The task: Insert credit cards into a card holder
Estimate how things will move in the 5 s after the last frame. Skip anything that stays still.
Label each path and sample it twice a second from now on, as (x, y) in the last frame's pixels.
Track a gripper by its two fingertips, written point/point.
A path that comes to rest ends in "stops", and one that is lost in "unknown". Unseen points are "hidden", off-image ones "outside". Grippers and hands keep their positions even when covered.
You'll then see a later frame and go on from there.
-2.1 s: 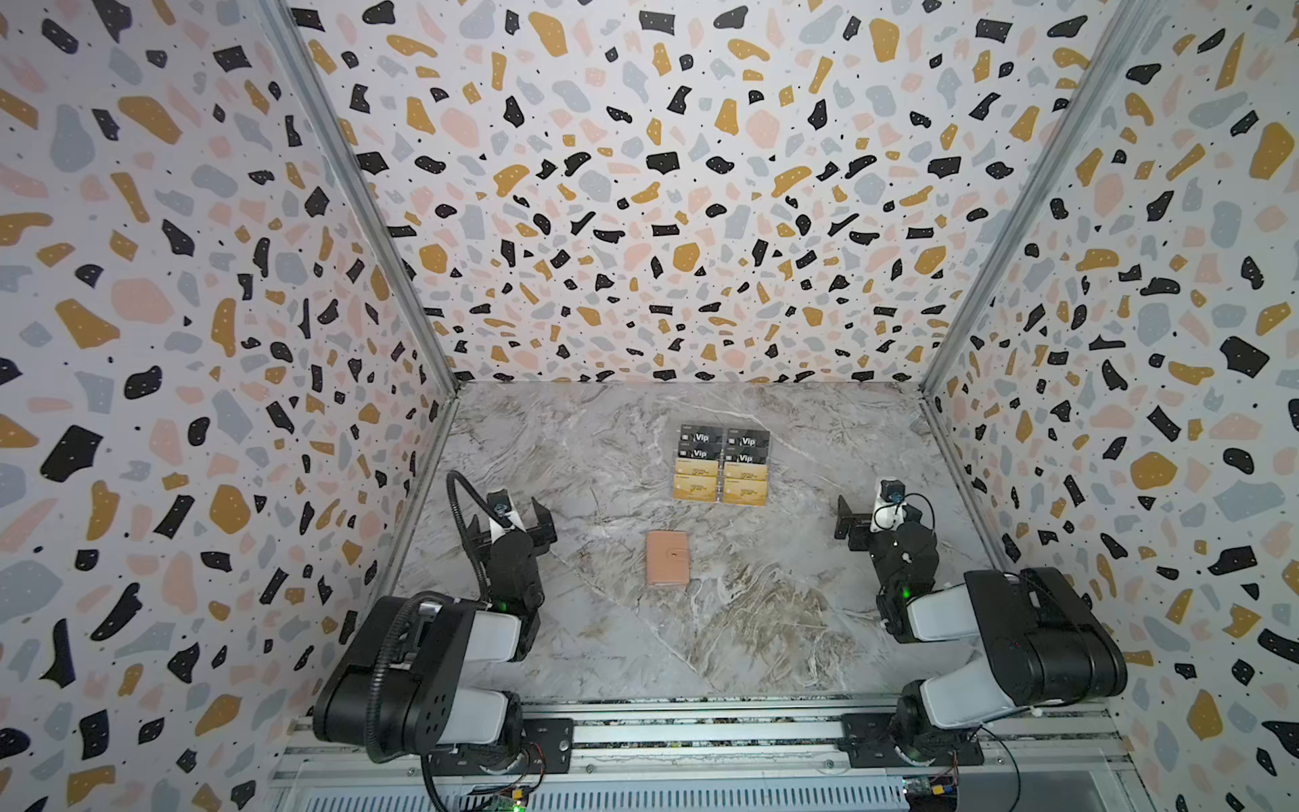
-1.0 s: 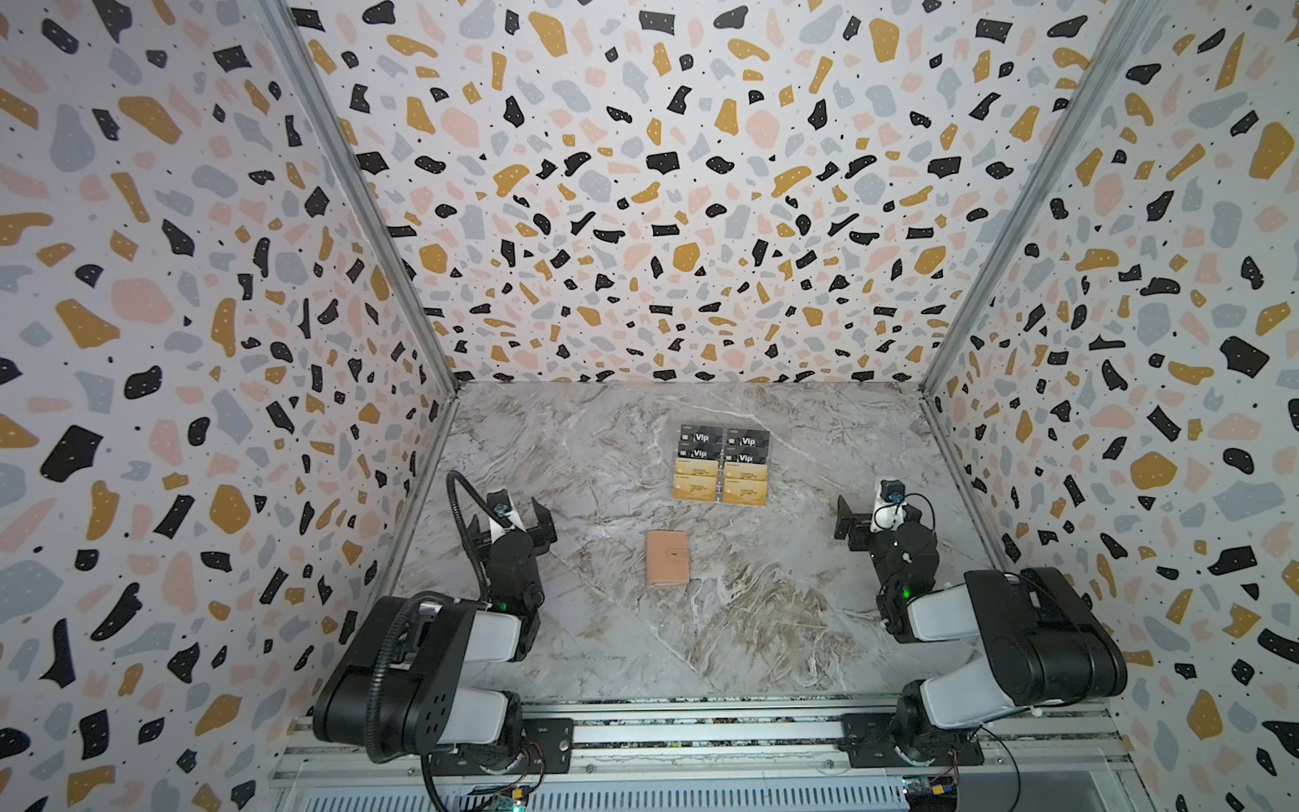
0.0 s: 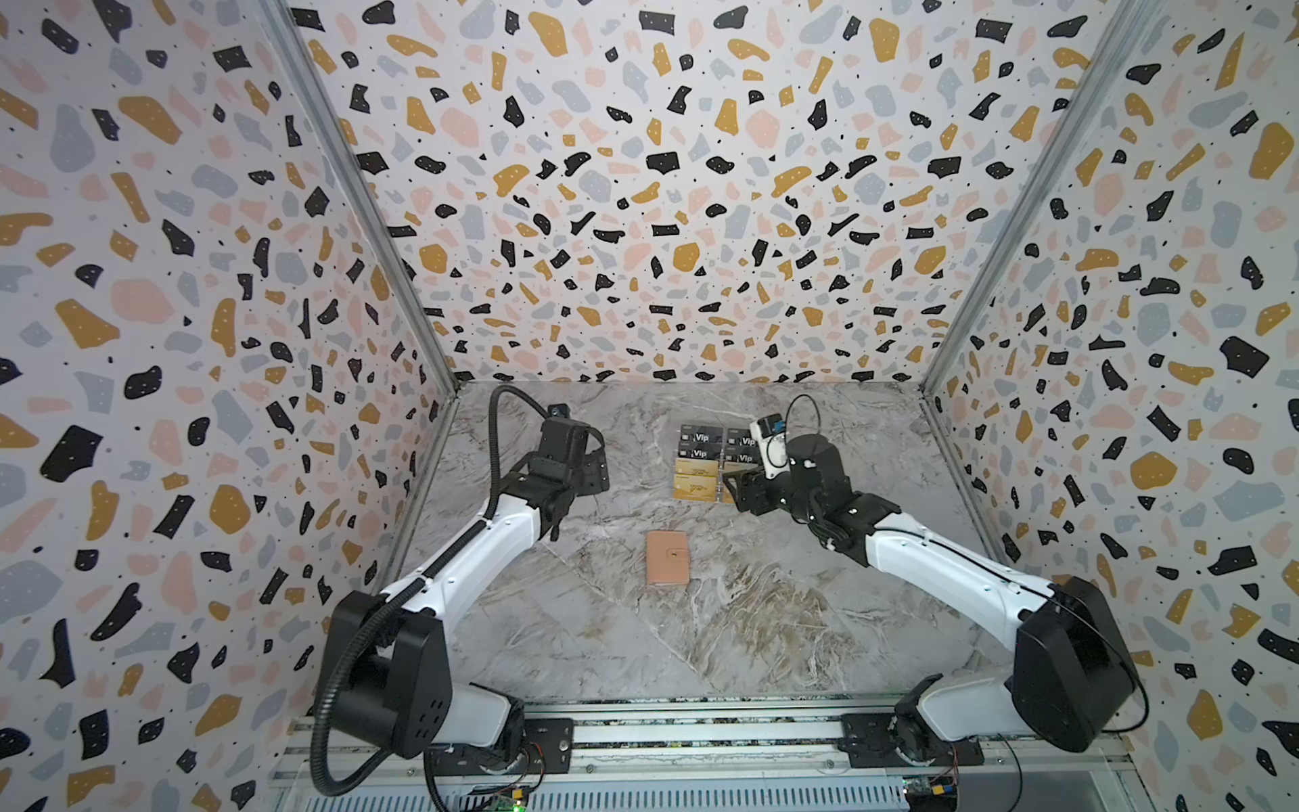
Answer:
left gripper: (585, 463)/(605, 487) (622, 500)/(632, 525) (637, 519)/(654, 540) (643, 527)/(658, 548) (649, 533)/(661, 552) (653, 536)/(665, 553) (656, 539)/(668, 554) (658, 542)/(668, 554) (660, 544)/(667, 553) (664, 543)/(666, 550) (670, 540)/(670, 546)
right gripper: (725, 481)/(753, 471) (682, 532)/(702, 512) (676, 543)/(691, 523) (675, 550)/(688, 527) (676, 557)/(687, 534) (681, 561)/(689, 538) (682, 560)/(690, 538) (681, 559)/(690, 537) stops

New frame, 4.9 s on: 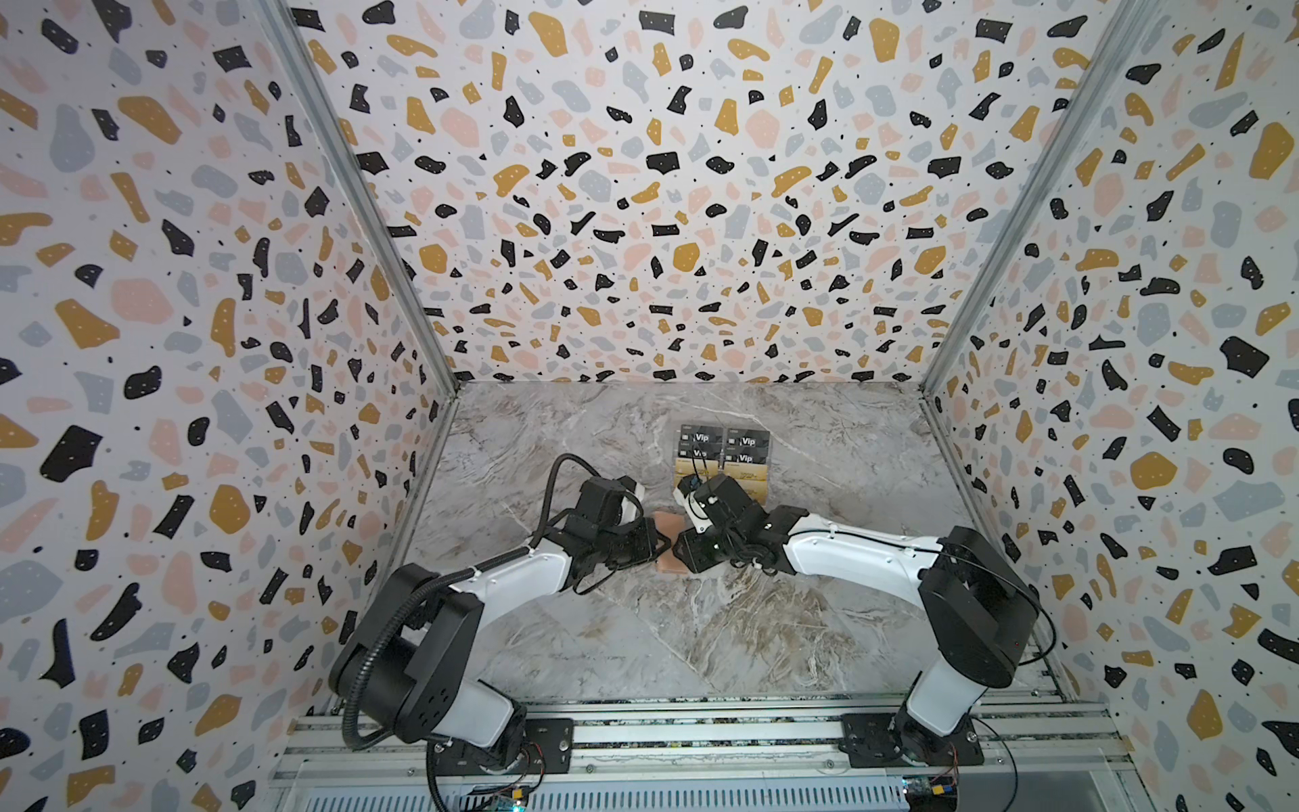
salmon leather card holder: (672, 542) (674, 541) (676, 548) (678, 552) (680, 552) (683, 550) (689, 549) (693, 550) (699, 543) (705, 531) (708, 537)
left gripper: (670, 540)/(670, 546) (672, 540)/(672, 546) (674, 544)/(674, 550) (676, 546)/(676, 552) (678, 546)/(678, 552) (683, 548)/(681, 554) (689, 547)/(687, 553) (693, 548)/(691, 554) (698, 541)/(696, 547) stops
right gripper: (674, 552)/(686, 530) (674, 552)/(686, 532) (676, 556)/(684, 540) (676, 558)/(682, 542) (678, 558)/(684, 544) (688, 551)/(693, 542) (691, 546)/(694, 538) (689, 538)/(691, 532) (708, 538)/(710, 532) (737, 542)/(739, 535) (739, 531)/(741, 525)

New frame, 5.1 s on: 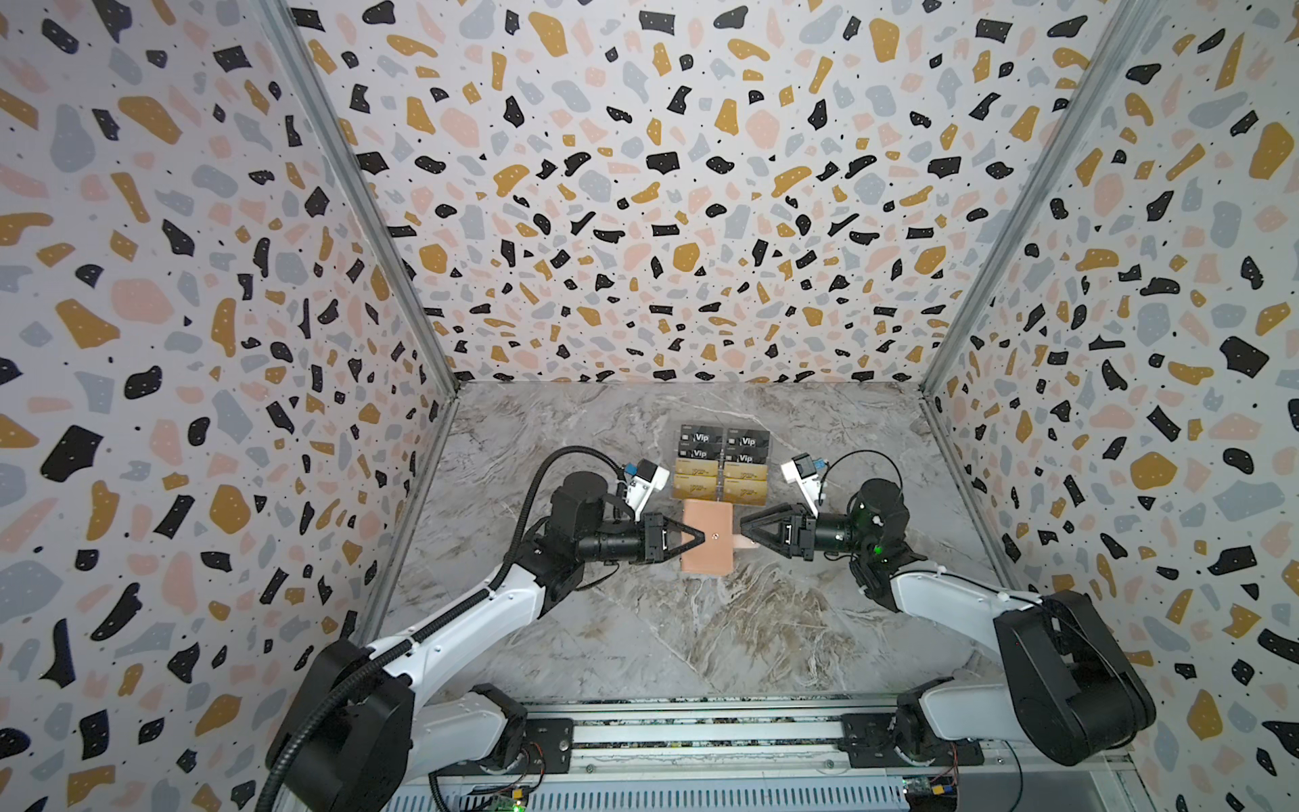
salmon leather card holder: (708, 538) (708, 538) (708, 538) (707, 539) (705, 536) (706, 536) (705, 533) (698, 524) (701, 508) stops
left gripper: (704, 536)/(702, 540) (706, 536)/(704, 540) (706, 536)/(704, 540) (704, 537)/(702, 541) (702, 534)/(701, 538) (704, 536)/(702, 540) (699, 522)/(697, 530) (680, 483)/(678, 501) (710, 497)/(705, 514) stops
right gripper: (739, 530)/(741, 524) (735, 544)/(735, 532) (733, 550)/(735, 533) (732, 555)/(734, 536) (729, 553)/(731, 538) (731, 552)/(733, 538) (728, 548)/(729, 539) (718, 542)/(721, 534) (714, 533)/(714, 522) stops

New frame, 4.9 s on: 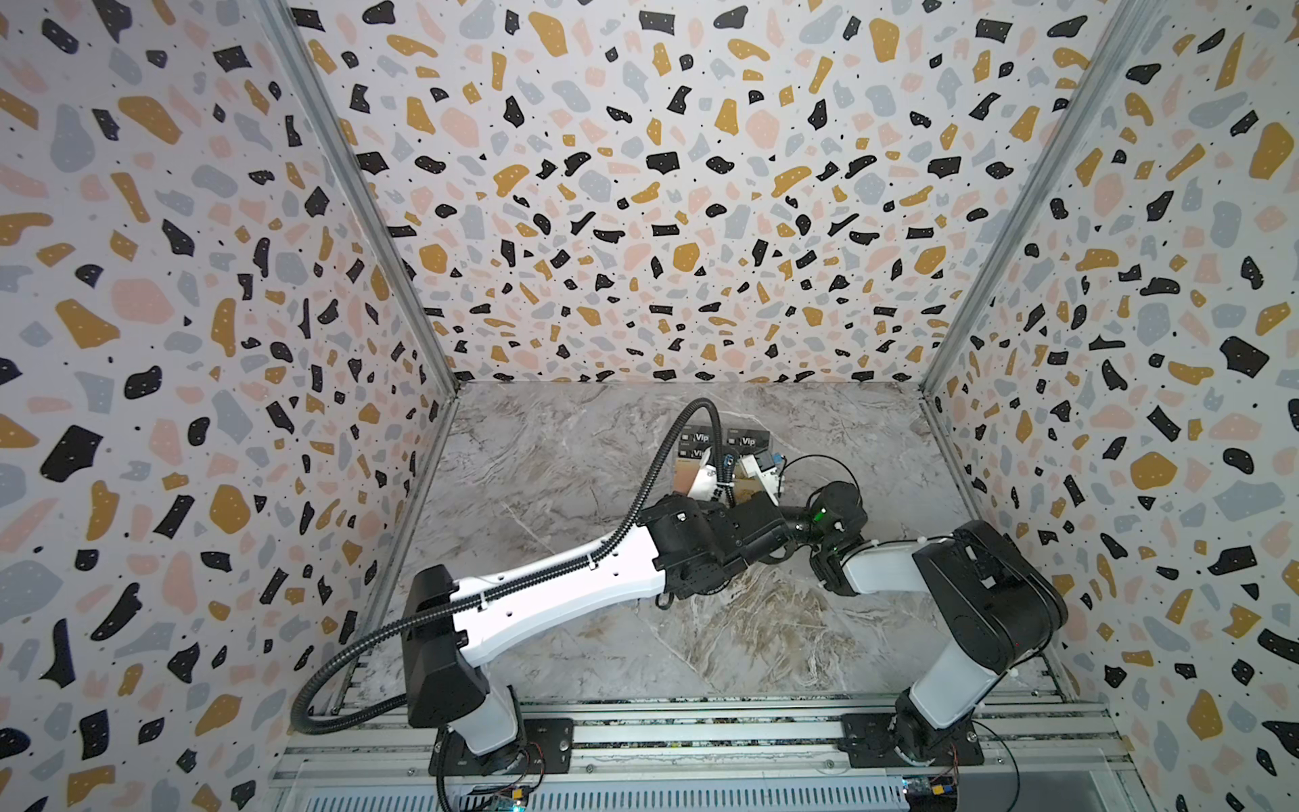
salmon leather card holder: (700, 501) (694, 512) (698, 522) (710, 544) (701, 565) (698, 577) (696, 578) (693, 576) stops
left gripper: (710, 501)/(706, 514) (684, 507)/(678, 518) (680, 523)/(675, 529) (693, 541)/(689, 547) (689, 563)/(685, 569) (680, 574)/(677, 579) (664, 571)/(662, 578) (657, 563)/(655, 572) (663, 558)/(659, 566) (660, 569)/(656, 577) (653, 581)/(651, 589)
right gripper: (712, 532)/(712, 522) (708, 532)/(710, 524) (717, 532)/(719, 527) (731, 535)/(733, 531) (735, 543)/(737, 539) (716, 568)/(718, 564) (693, 585)/(695, 579) (669, 585)/(673, 579) (669, 579)/(671, 573) (673, 577)/(676, 572) (682, 570)/(684, 563)

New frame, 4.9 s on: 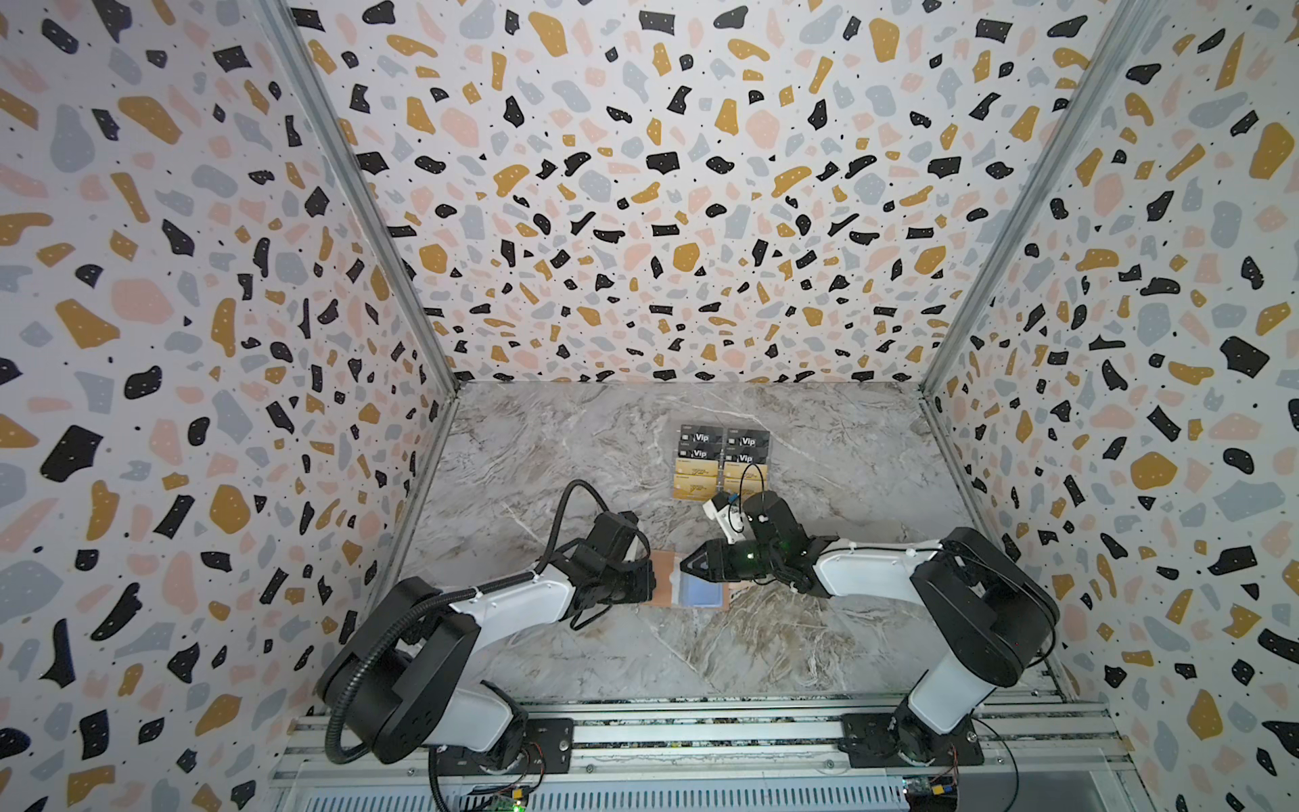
right gripper: (680, 568)/(682, 562) (689, 574)/(694, 566) (698, 579)/(706, 570) (698, 581)/(707, 570) (696, 582)/(706, 570) (693, 583)/(703, 570) (685, 582)/(695, 570) (679, 579)/(689, 567) (668, 570)/(673, 563) (653, 568)/(658, 562) (658, 544)/(666, 534)

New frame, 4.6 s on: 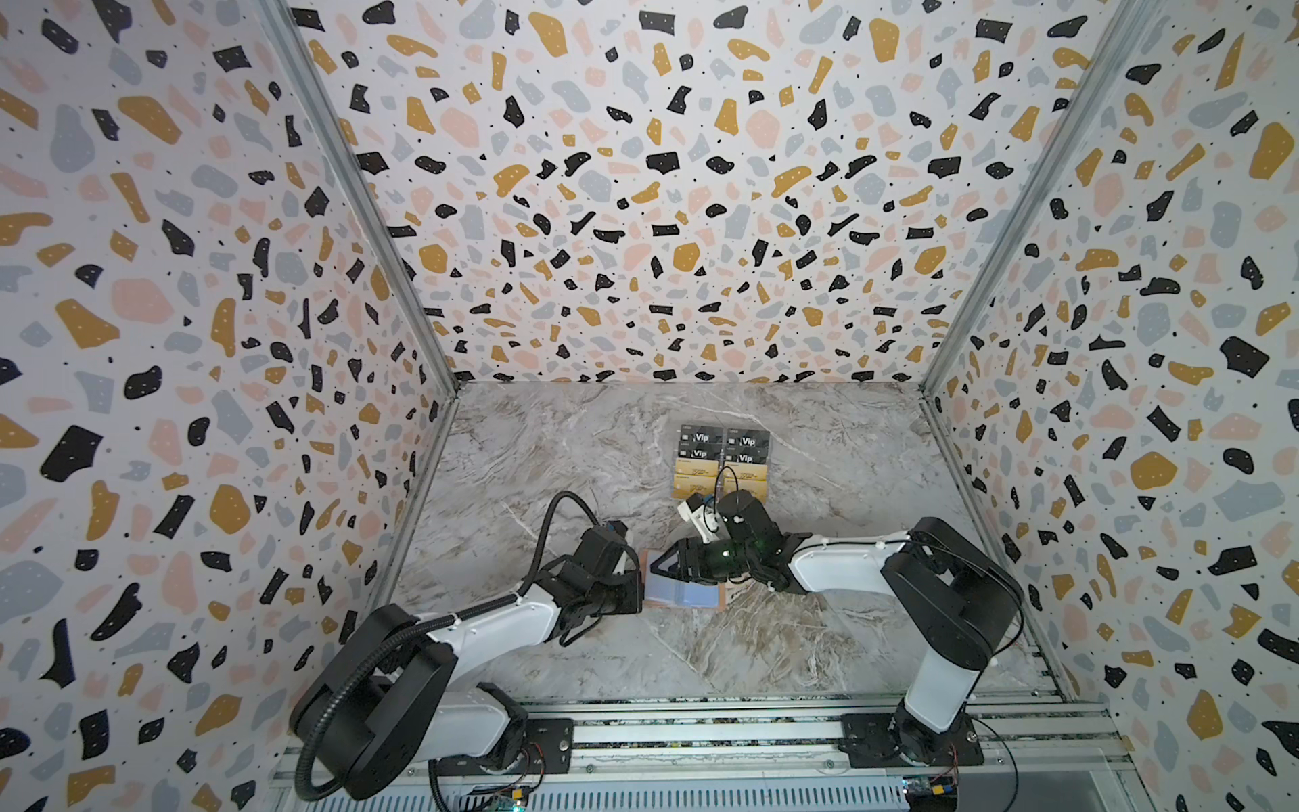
left gripper: (641, 589)/(639, 597) (642, 578)/(639, 586) (643, 567)/(639, 575) (647, 558)/(643, 567) (652, 563)/(648, 572) stops
right gripper: (649, 568)/(656, 562) (660, 538)/(668, 527) (670, 507)/(681, 491) (683, 484)/(694, 468) (700, 478)/(710, 464) (714, 478)/(723, 466) (726, 484)/(735, 472) (730, 491)/(738, 478) stops

